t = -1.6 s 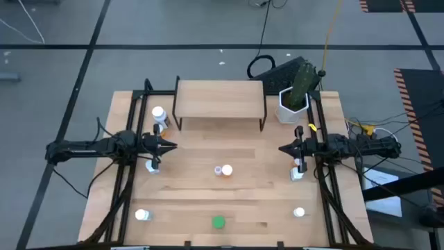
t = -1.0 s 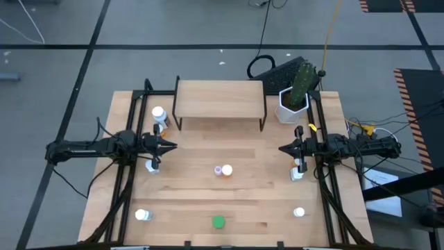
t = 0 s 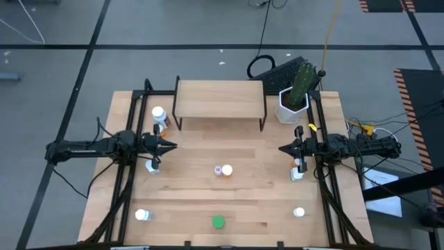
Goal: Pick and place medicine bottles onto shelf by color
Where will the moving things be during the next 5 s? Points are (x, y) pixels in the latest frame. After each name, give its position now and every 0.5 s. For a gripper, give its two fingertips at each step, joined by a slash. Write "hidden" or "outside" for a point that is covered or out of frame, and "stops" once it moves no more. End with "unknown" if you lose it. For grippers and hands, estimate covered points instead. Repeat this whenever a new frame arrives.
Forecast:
robot's left gripper: (178, 146)/(177, 147) (178, 146)/(177, 147) (178, 146)/(177, 147) (178, 146)/(177, 147) (177, 142)/(177, 144) (171, 124)/(172, 126) (161, 109)/(163, 111) (156, 105)/(167, 108) (157, 107)/(168, 111) (160, 99)/(171, 106) (153, 103)/(165, 108)
robot's right gripper: (278, 150)/(278, 150) (278, 150)/(278, 150) (278, 150)/(278, 150) (278, 150)/(278, 150) (284, 143)/(284, 143) (279, 141)/(279, 137) (274, 147)/(273, 138) (269, 134)/(271, 126) (266, 129)/(269, 121) (268, 122)/(273, 114) (267, 126)/(270, 117)

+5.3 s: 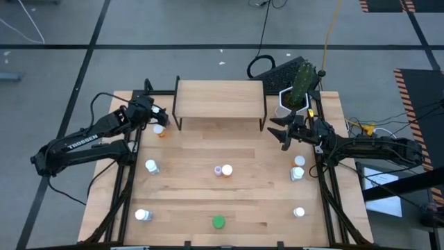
large white bottle with maroon label: (161, 117) (160, 118) (161, 104) (163, 90) (167, 78) (183, 76) (192, 75) stops
robot's left gripper: (153, 103)/(166, 109) (151, 109)/(165, 113) (152, 109)/(162, 112) (153, 94)/(162, 98) (161, 62)/(171, 69) (190, 58)/(197, 67) (188, 64)/(195, 72) (185, 67)/(194, 77) (180, 64)/(189, 76) (192, 95)/(197, 107) (222, 143)/(222, 157)
robot's right gripper: (267, 127)/(269, 119) (267, 127)/(270, 120) (266, 130)/(269, 122) (266, 132)/(268, 124) (266, 134)/(267, 126) (265, 135)/(267, 127) (265, 135)/(267, 127) (265, 137)/(267, 129) (265, 137)/(267, 129) (265, 142)/(265, 133) (267, 155)/(265, 144)

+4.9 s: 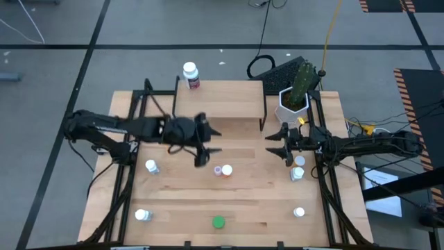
robot's left gripper: (222, 135)/(222, 149) (218, 165)/(216, 179) (217, 197)/(212, 210) (221, 211)/(214, 224) (221, 214)/(214, 227) (221, 213)/(214, 226) (222, 214)/(214, 226) (224, 216)/(215, 228) (224, 218)/(215, 229) (225, 219)/(216, 230) (226, 216)/(220, 224)
robot's right gripper: (266, 150)/(265, 140) (266, 154)/(265, 143) (265, 145)/(267, 134) stops

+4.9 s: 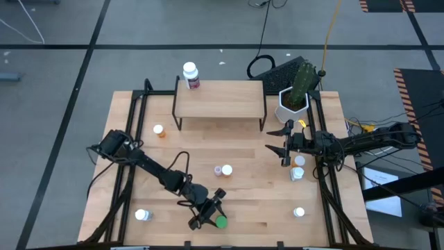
green-capped bottle: (221, 222) (224, 190) (226, 159) (229, 146) (232, 133) (232, 131) (237, 145) (244, 164) (245, 170) stops
robot's left gripper: (225, 219)/(219, 226) (230, 192)/(226, 202) (227, 151)/(229, 161) (230, 128)/(234, 137) (230, 123)/(234, 132) (230, 123)/(235, 132) (231, 127)/(236, 137) (238, 147)/(235, 168) (246, 160)/(239, 180) (245, 164)/(239, 179) (244, 165)/(240, 177)
robot's right gripper: (265, 144)/(267, 133) (265, 144)/(267, 133) (262, 148)/(262, 137) (242, 147)/(246, 132) (234, 140)/(239, 125) (230, 141)/(235, 127) (235, 149)/(235, 138) (251, 175)/(242, 167) (251, 180)/(242, 173) stops

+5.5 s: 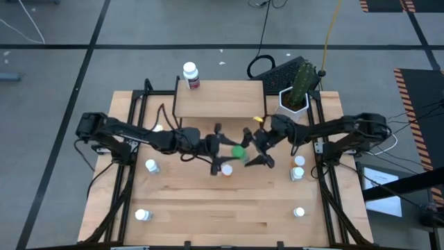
green-capped bottle: (240, 154) (213, 118) (194, 91) stops
white bottle with blue label: (296, 174) (296, 174) (296, 174) (296, 174) (296, 174) (296, 174) (296, 174) hidden hidden hidden (285, 178)
robot's left gripper: (240, 146)/(239, 157) (207, 103)/(211, 113) (192, 82)/(198, 89) (189, 82)/(195, 89) (188, 82)/(197, 93) (200, 94)/(207, 110) (225, 114)/(229, 132) (220, 105)/(226, 123) stops
robot's right gripper: (244, 164)/(235, 152) (244, 148)/(243, 133) (244, 147)/(243, 133) (244, 148)/(243, 134) (248, 150)/(246, 137) (268, 159)/(267, 146) (287, 168)/(294, 161) (294, 174)/(303, 168) (294, 176)/(303, 170) (289, 179)/(296, 173) (284, 187)/(282, 177)

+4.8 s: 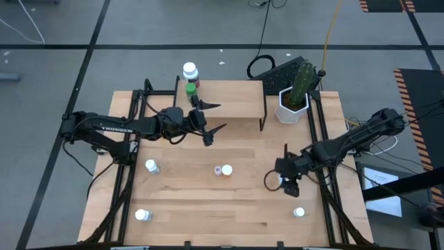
white bottle with blue label: (285, 178) hidden hidden (289, 176) (250, 167) (231, 144) (228, 138) (228, 143) (233, 149) (234, 154) (232, 153)
robot's left gripper: (221, 105)/(226, 123) (220, 106)/(226, 124) (220, 107)/(226, 125) (220, 107)/(226, 125) (224, 127)/(224, 146) (228, 153)/(223, 168) (230, 138)/(229, 156) (223, 116)/(229, 135) (224, 119)/(226, 134) (234, 134)/(231, 148) (235, 134)/(232, 147)
robot's right gripper: (280, 187)/(281, 178) (282, 187)/(280, 173) (285, 183)/(283, 170) (282, 179)/(283, 173) (238, 167)/(239, 162) (226, 132)/(227, 131) (226, 129)/(227, 129) (226, 140)/(226, 132) (234, 153)/(232, 153) (233, 160)/(230, 164) (230, 155)/(227, 159)

